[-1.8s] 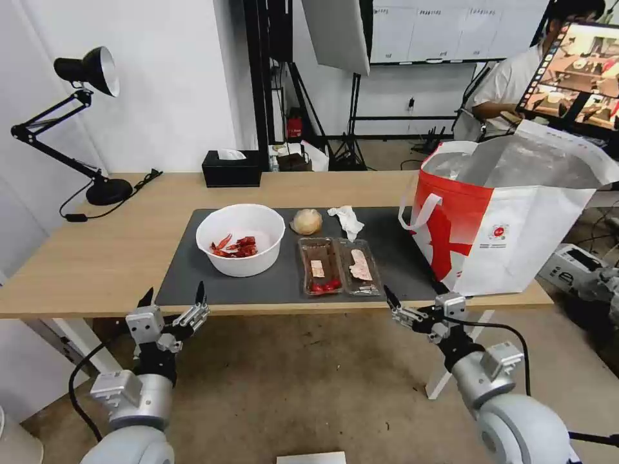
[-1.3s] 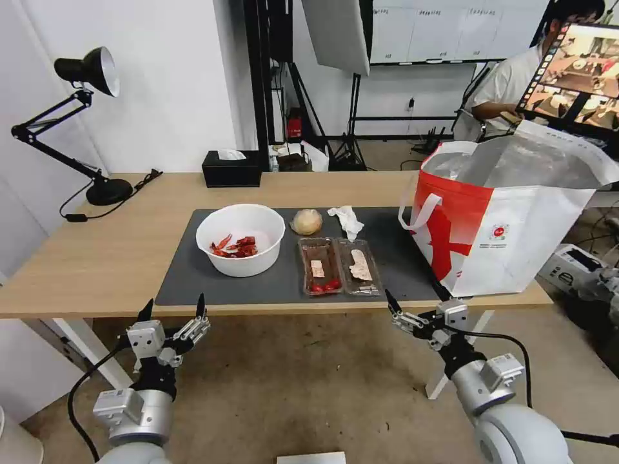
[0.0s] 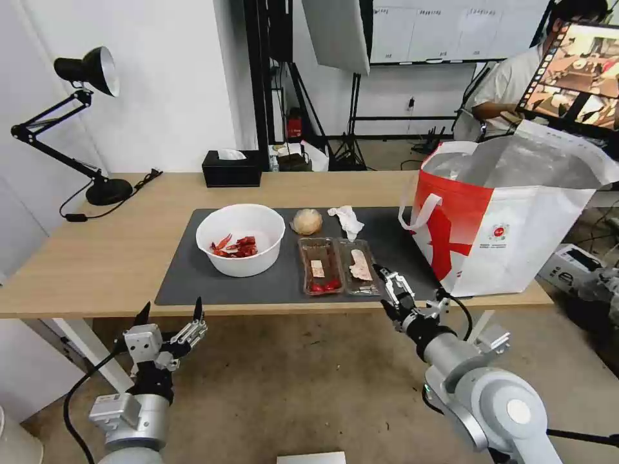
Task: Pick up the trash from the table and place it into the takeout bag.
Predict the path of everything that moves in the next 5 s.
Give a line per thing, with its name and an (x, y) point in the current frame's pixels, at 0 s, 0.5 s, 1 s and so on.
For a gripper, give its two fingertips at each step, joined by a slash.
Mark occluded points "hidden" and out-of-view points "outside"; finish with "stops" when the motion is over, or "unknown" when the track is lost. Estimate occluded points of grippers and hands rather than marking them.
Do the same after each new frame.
clear plastic clamshell container: (339, 267) (339, 267) (339, 267) (339, 267) (339, 267) (339, 267) (332, 265) (326, 264) (321, 263) stops
robot's right gripper: (382, 301)/(374, 266) (371, 297)/(364, 263) (364, 300)/(357, 266) (365, 301)/(358, 267) (364, 300)/(357, 266) (361, 297)/(355, 263) (362, 291)/(356, 258) (368, 257)/(359, 226) (320, 269)/(305, 239) (337, 232)/(310, 220) (322, 217)/(310, 226)

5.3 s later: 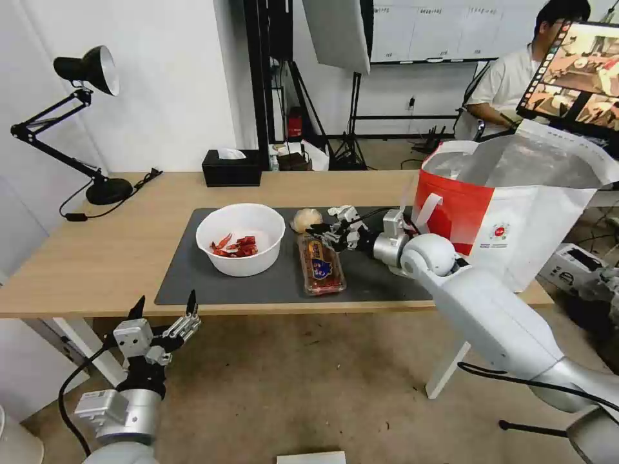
robot's left gripper: (142, 300)/(194, 292) (149, 300)/(200, 293) (191, 287)/(233, 281) (245, 280)/(273, 272) (263, 281)/(285, 266) (270, 285)/(294, 270) (278, 284)/(305, 270) (289, 288)/(316, 273) (297, 285)/(325, 271) (300, 282)/(328, 267) (304, 277)/(322, 267)
robot's right gripper: (311, 227)/(308, 230) (311, 236)/(311, 236) (316, 240)/(316, 240) (316, 242)/(316, 242) (314, 240)/(314, 241) (308, 238)/(308, 238) (310, 240)/(310, 240) (311, 241)/(311, 241) (312, 239)/(312, 240) stops

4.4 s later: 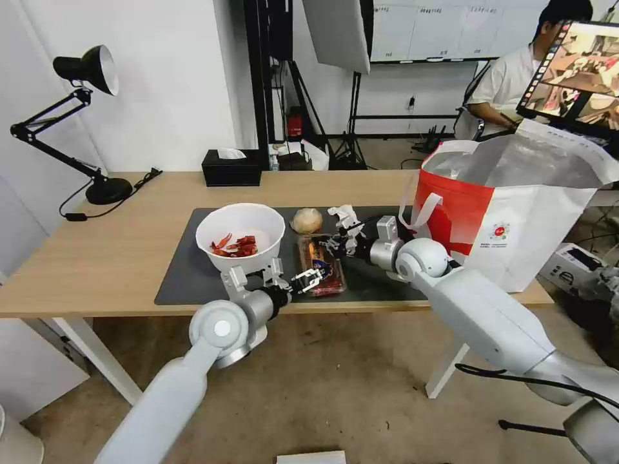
clear plastic clamshell container: (321, 265) (321, 265) (319, 264) (317, 258) (314, 242) (309, 196) (330, 154) (391, 126) (442, 114) (459, 123) (476, 133)
robot's left gripper: (299, 282)/(327, 268) (303, 277)/(324, 265) (306, 275)/(311, 273) (311, 268)/(311, 268) (303, 263)/(304, 263) (280, 215)/(280, 215) (322, 171)/(322, 171) (386, 138)/(386, 138) (442, 127)/(443, 127) (469, 140)/(469, 140) (460, 153)/(461, 154)
robot's right gripper: (314, 239)/(314, 239) (315, 238)/(315, 238) (314, 239)/(314, 239) (314, 233)/(314, 233) (340, 205)/(340, 205) (383, 258)/(383, 258) (424, 305)/(414, 308) (439, 319)/(406, 327) (427, 326)/(387, 340) (422, 332)/(382, 347) (422, 334)/(383, 349)

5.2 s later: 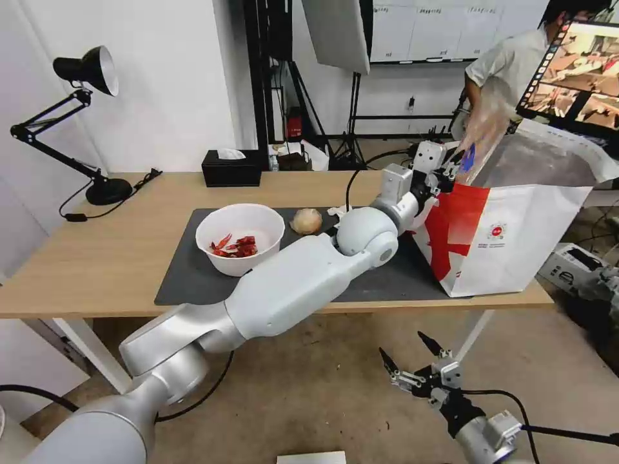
robot's left gripper: (454, 148)/(465, 151) (405, 142)/(445, 150) (307, 188)/(349, 199) (237, 250)/(280, 257) (205, 296)/(249, 298) (212, 303)/(255, 309) (210, 300)/(253, 306) (207, 299)/(250, 305) (214, 301)/(257, 307) stops
robot's right gripper: (420, 334)/(381, 350) (419, 327)/(380, 343) (417, 313)/(377, 328) (419, 307)/(377, 320) (429, 307)/(386, 317) (426, 313)/(384, 322) (408, 270)/(368, 282) (368, 234)/(331, 243) (382, 217)/(346, 219) (384, 216)/(348, 217) (372, 218)/(338, 220)

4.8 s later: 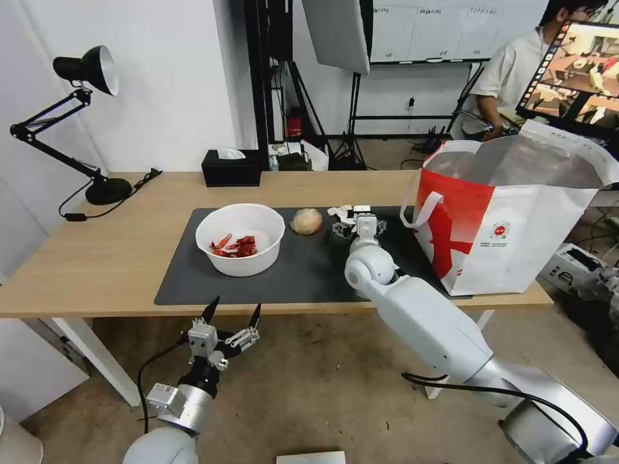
crumpled white tissue: (347, 221) (347, 221) (347, 221) (347, 221) (349, 218) (345, 218) (345, 185) (381, 138) (446, 103) (476, 120) hidden
robot's right gripper: (375, 217)/(341, 218) (370, 220)/(337, 222) (370, 223)/(338, 225) (366, 226)/(340, 227) (361, 227)/(352, 227) (356, 229)/(356, 229) (360, 198)/(359, 198) (383, 141)/(383, 141) (487, 114)/(486, 114) (497, 132)/(485, 130) (511, 134)/(471, 128)

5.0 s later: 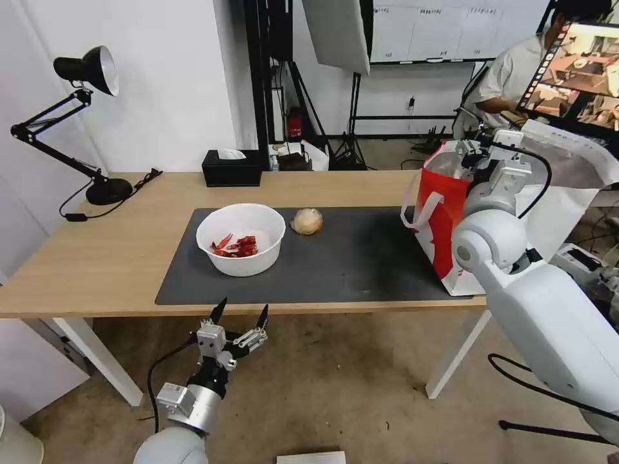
robot's left gripper: (225, 300)/(267, 306) (224, 300)/(266, 306) (221, 298)/(263, 303) (219, 302)/(262, 307) (218, 305)/(262, 311) (219, 307)/(263, 313) (221, 309)/(264, 315) (213, 308)/(256, 314) stops
robot's right gripper: (511, 134)/(471, 128) (477, 138)/(429, 132) (420, 202)/(379, 207) (420, 283)/(379, 288) (416, 298)/(375, 304) (416, 300)/(375, 305) (386, 239)/(349, 249) (343, 201)/(309, 210) (324, 197)/(294, 206) (317, 206)/(288, 218) (317, 212)/(288, 224)

